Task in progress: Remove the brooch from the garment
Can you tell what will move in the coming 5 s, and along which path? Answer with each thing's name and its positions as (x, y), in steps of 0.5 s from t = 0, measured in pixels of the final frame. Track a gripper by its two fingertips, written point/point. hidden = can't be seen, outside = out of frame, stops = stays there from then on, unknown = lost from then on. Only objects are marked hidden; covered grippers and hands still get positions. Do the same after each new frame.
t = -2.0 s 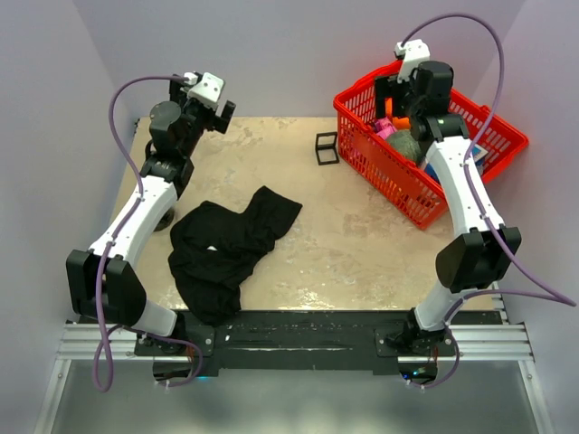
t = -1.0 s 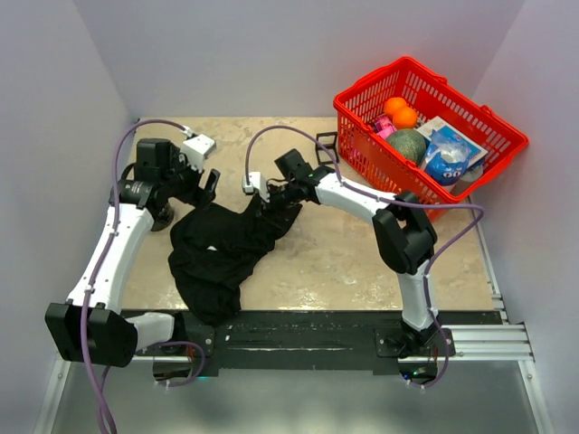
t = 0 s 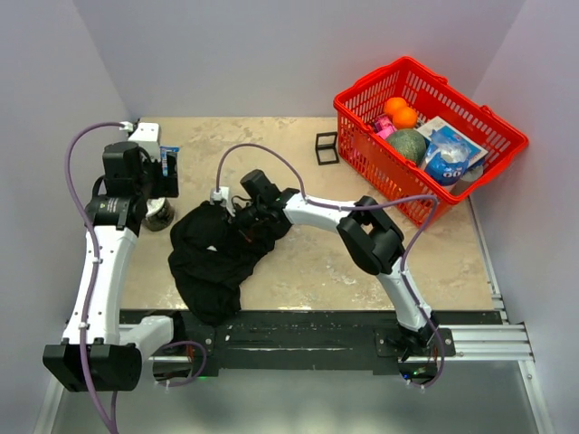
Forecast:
black printed T-shirt: (224, 249) (244, 223) (253, 227) (259, 231) (260, 227) (267, 207) (288, 188) (299, 189) (298, 186) (289, 165) (289, 183)
robot's left gripper: (140, 178)/(172, 180) (152, 162)/(180, 168) (182, 181)/(203, 192) (188, 189)/(211, 194) (189, 189)/(211, 194) (195, 201)/(215, 207) (208, 203)/(225, 213) (268, 228)/(274, 247) (283, 243)/(283, 243) (210, 91)/(210, 92) (196, 143)/(197, 143)
robot's right gripper: (225, 246)/(225, 245) (274, 157)/(274, 157) (316, 216)/(321, 206) (267, 226)/(265, 208) (268, 226)/(268, 224) (261, 138)/(261, 137) (312, 93)/(313, 93) (330, 102)/(331, 101) (333, 106)/(334, 105) (345, 84)/(346, 84) (366, 141)/(367, 141)

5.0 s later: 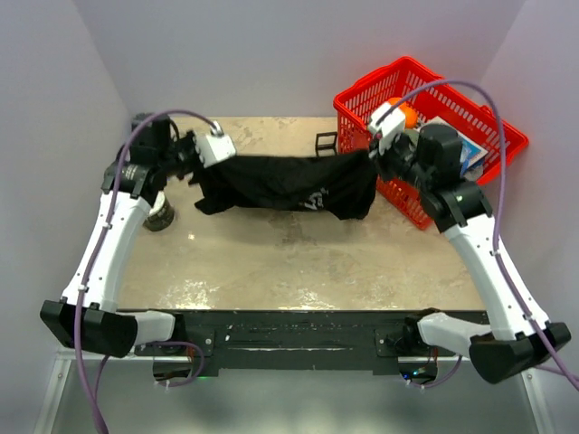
black printed T-shirt: (289, 184) (294, 226) (290, 226) (289, 226) (293, 226) (297, 226) (298, 225) (299, 215) (299, 205) (265, 148) (244, 125)
robot's left gripper: (197, 152)/(197, 152) (214, 231)/(216, 237) (202, 197)/(213, 208) (193, 199)/(208, 207) (189, 206)/(204, 216) (209, 246)/(214, 258) (222, 251)/(228, 269) (219, 256)/(220, 256) (178, 184)/(178, 185) (77, 57)/(78, 57) (45, 28)/(46, 28)
robot's right gripper: (367, 151)/(368, 150) (349, 215)/(355, 203) (286, 243)/(286, 226) (277, 257)/(275, 238) (274, 245)/(273, 244) (271, 206)/(271, 206) (271, 198)/(271, 198) (274, 196)/(274, 196) (291, 148)/(291, 147) (358, 36)/(359, 35) (407, 16)/(408, 16)

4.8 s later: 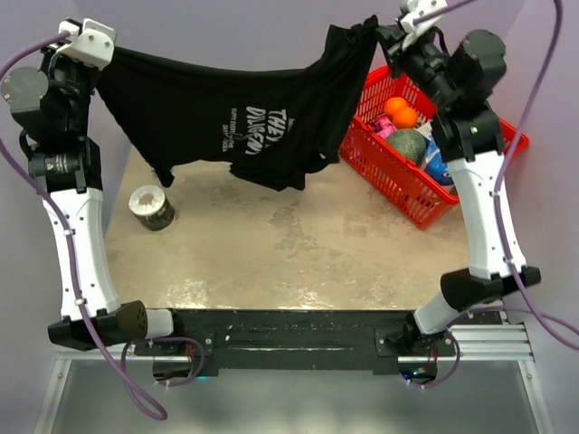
black printed T-shirt: (244, 113) (244, 139) (262, 182) (263, 229) (270, 238) (270, 224) (270, 211) (271, 223) (271, 231) stops
small gold brooch: hidden (272, 209) (277, 251) (273, 272) (278, 257) (279, 237) (279, 219) stops
robot's left gripper: (67, 35)/(67, 36) outside outside (97, 98)/(97, 99) (171, 161)/(171, 161) (166, 135)/(166, 135) (167, 135)/(167, 135) (169, 154)/(169, 154) (174, 170)/(174, 170) (170, 156)/(172, 158) (198, 149)/(206, 161)
robot's right gripper: (377, 26)/(377, 26) (460, 2)/(461, 1) outside (391, 69)/(392, 68) (346, 122)/(347, 122) (340, 94)/(340, 93) (342, 99)/(343, 98) (348, 132)/(348, 131) (357, 175)/(358, 175) (353, 162)/(361, 157) (342, 173)/(354, 164)

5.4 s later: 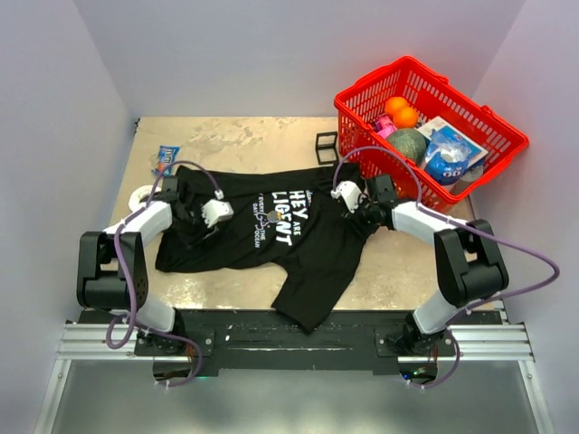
black printed T-shirt: (271, 230) (270, 235) (272, 242) stops
small gold brooch: (279, 215) (278, 225) (283, 235) stops
robot's left gripper: (199, 236)/(203, 246) (175, 247)/(180, 257) (177, 238)/(183, 249) (193, 186)/(201, 193) (212, 189)/(219, 192) (214, 196)/(222, 198) (215, 196)/(223, 199) (219, 198)/(226, 201) (221, 199)/(228, 203) (220, 200)/(227, 203) (251, 217)/(258, 224)
robot's right gripper: (356, 232)/(364, 223) (366, 237)/(370, 229) (375, 258)/(379, 246) (315, 204)/(320, 191) (273, 230)/(276, 216) (272, 234)/(277, 219) (280, 233)/(285, 220) (280, 234)/(284, 227) (280, 235)/(283, 229) stops

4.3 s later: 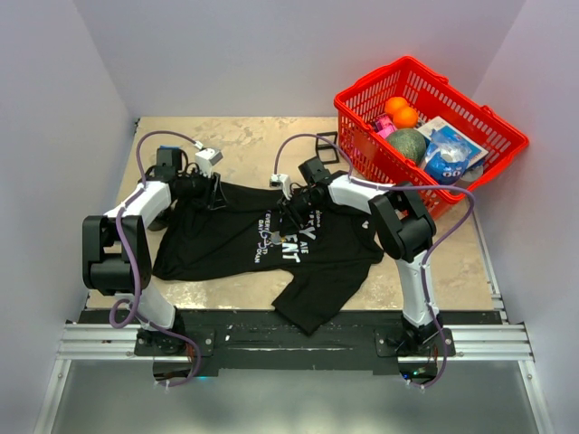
small gold brooch: (283, 239) (282, 239) (280, 239) (280, 237) (281, 238) (281, 241) (280, 241) (279, 240) (276, 236) (276, 234) (277, 228)
robot's left gripper: (219, 200)/(227, 203) (242, 209)/(248, 214) (261, 230)/(267, 234) (268, 233)/(273, 234) (265, 232)/(270, 233) (254, 233)/(259, 235) (254, 234)/(259, 236) (255, 230)/(259, 232) (264, 227)/(267, 230) (265, 232)/(267, 233) (266, 233)/(267, 233)

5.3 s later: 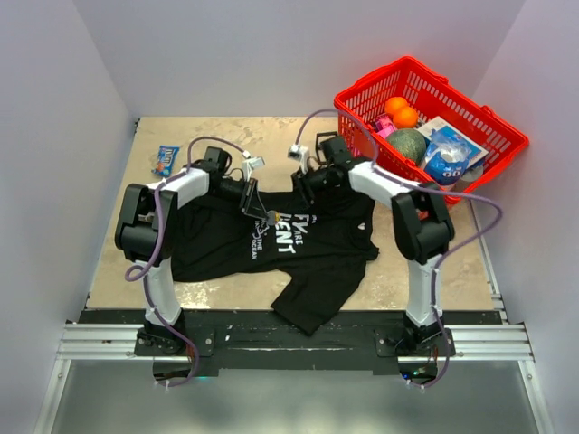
robot's left gripper: (268, 218)/(268, 218) (272, 209)/(272, 209) (274, 209)/(275, 208) (274, 211)/(274, 210) (262, 207)/(269, 200) (248, 210)/(257, 205) (242, 219)/(251, 216) (241, 220)/(250, 218) (241, 220)/(250, 218) (241, 220)/(250, 218) (250, 217)/(259, 217)
robot's right gripper: (287, 210)/(291, 204) (270, 226)/(274, 212) (272, 220)/(277, 209) (275, 215)/(276, 214) (285, 209)/(285, 209) (276, 216)/(279, 208) (274, 228)/(275, 221) (275, 215)/(276, 208) (277, 221)/(277, 214) (276, 219)/(276, 218) (275, 207)/(275, 207)

